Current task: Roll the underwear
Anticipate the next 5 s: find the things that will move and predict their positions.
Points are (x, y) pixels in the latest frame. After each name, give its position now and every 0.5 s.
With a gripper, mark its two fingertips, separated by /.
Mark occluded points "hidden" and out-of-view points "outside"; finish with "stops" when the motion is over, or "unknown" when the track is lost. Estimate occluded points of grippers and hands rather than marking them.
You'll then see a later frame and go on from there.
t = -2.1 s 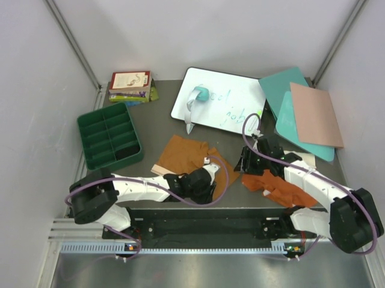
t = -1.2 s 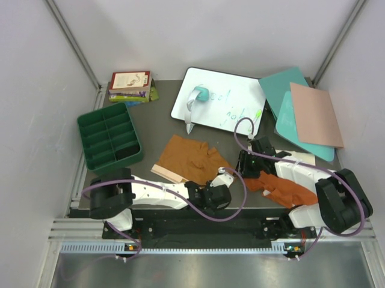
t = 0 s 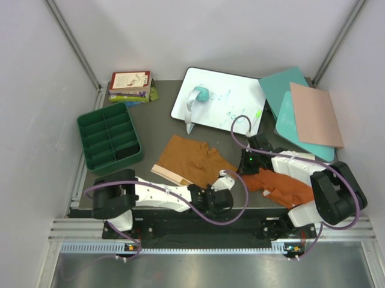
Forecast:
brown underwear with cream waistband: (194, 166) (200, 169) (202, 173) (199, 172) (193, 171) (191, 171) (189, 170) stops
robot's left gripper: (212, 204)/(212, 204) (234, 200)/(234, 200) (203, 186)/(203, 186) (184, 188)/(184, 188) (173, 186)/(173, 186) (167, 187)/(167, 187) (164, 187)/(164, 187) stops
robot's right gripper: (237, 173)/(237, 173) (244, 164)/(244, 164) (227, 152)/(227, 152) (201, 147)/(201, 147) (188, 145)/(188, 145) (184, 147)/(184, 147) (182, 146)/(182, 146) (182, 146)/(182, 146) (182, 146)/(191, 144) (196, 178)/(208, 178) (192, 184)/(203, 185)

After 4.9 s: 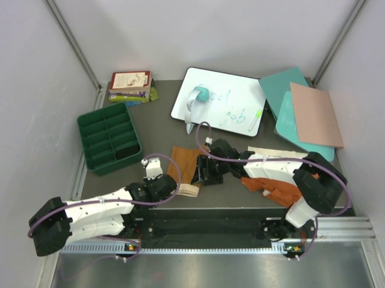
robot's left gripper: (163, 187)/(163, 187) (163, 187)/(163, 187) (164, 187)/(164, 187) (160, 187)/(169, 185) (158, 189)/(166, 186) (164, 187)/(167, 186) (168, 186)/(168, 186) (175, 187)/(175, 187) stops
robot's right gripper: (192, 183)/(203, 184) (191, 189)/(202, 190) (198, 191)/(198, 191) (198, 192)/(198, 192) (198, 192)/(198, 192) (198, 192)/(199, 192) (201, 190)/(202, 190) (211, 182)/(219, 181) (194, 160)/(196, 160) (203, 155)/(204, 155) (201, 160)/(206, 159)

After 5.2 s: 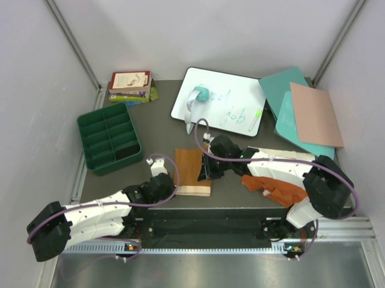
brown underwear with cream waistband: (194, 172) (195, 170) (198, 169) (202, 169) stops
robot's left gripper: (175, 188)/(175, 188) (176, 186)/(176, 186) (191, 180)/(191, 180) (201, 186)/(201, 186) (203, 187)/(203, 187) (207, 188)/(207, 188) (208, 188)/(208, 188) (208, 187)/(218, 191) (184, 171)/(195, 172) (186, 183)/(194, 183) (192, 185)/(197, 185)
robot's right gripper: (198, 180)/(200, 179) (200, 190)/(201, 190) (199, 190)/(200, 190) (203, 188)/(206, 187) (212, 183)/(216, 183) (214, 189)/(215, 189) (212, 190)/(214, 190) (216, 180)/(223, 181) (210, 183)/(219, 185) (210, 186)/(213, 187) (209, 187)/(209, 187)

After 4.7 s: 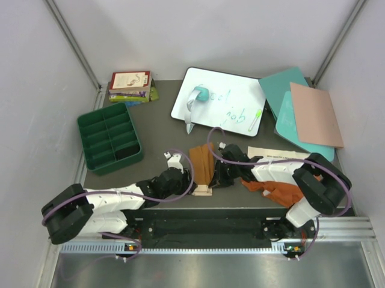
robot's left gripper: (190, 185)/(196, 185) (193, 184)/(198, 184) (196, 185)/(200, 185) (198, 186)/(202, 186) (200, 187)/(203, 187) (200, 187)/(204, 187) (200, 187)/(205, 187) (190, 186)/(201, 186) (188, 190)/(196, 189) (191, 190)/(199, 189) (199, 188)/(202, 188)

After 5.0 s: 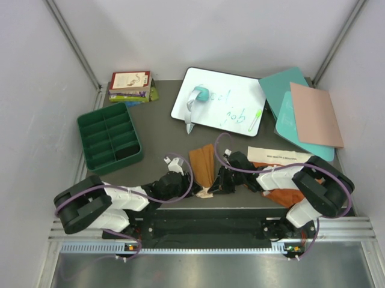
brown underwear with cream waistband: (203, 170) (204, 171) (205, 172) (205, 172) (205, 172) (205, 173) (206, 172) (207, 171) (208, 172) (211, 174) (213, 177)
robot's right gripper: (209, 192)/(210, 192) (209, 181)/(216, 182) (200, 143)/(204, 143) (198, 148)/(201, 148) (199, 148)/(203, 148) (200, 151)/(203, 151) (203, 148)/(203, 148) (213, 144)/(213, 144) (215, 149)/(217, 149) (217, 155)/(226, 152) (209, 194)/(215, 185)

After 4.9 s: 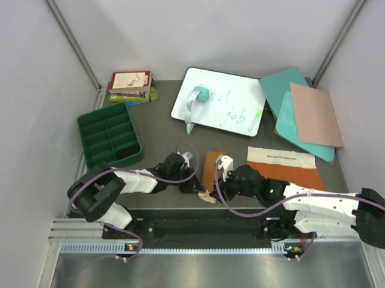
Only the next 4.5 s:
robot's left gripper: (204, 191)/(204, 191) (200, 196)/(200, 196) (199, 196)/(199, 196) (199, 196)/(199, 196) (191, 193)/(196, 189) (184, 183)/(191, 181) (192, 184)/(198, 183) (198, 188)/(203, 189) (204, 186)/(205, 186) (205, 186)/(207, 186)
robot's right gripper: (210, 193)/(216, 184) (200, 202)/(206, 192) (196, 207)/(203, 196) (201, 204)/(204, 199) (200, 200)/(201, 199) (202, 196)/(202, 196) (205, 193)/(206, 193) (206, 193)/(206, 193) (209, 183)/(218, 182) (218, 190)/(227, 190)

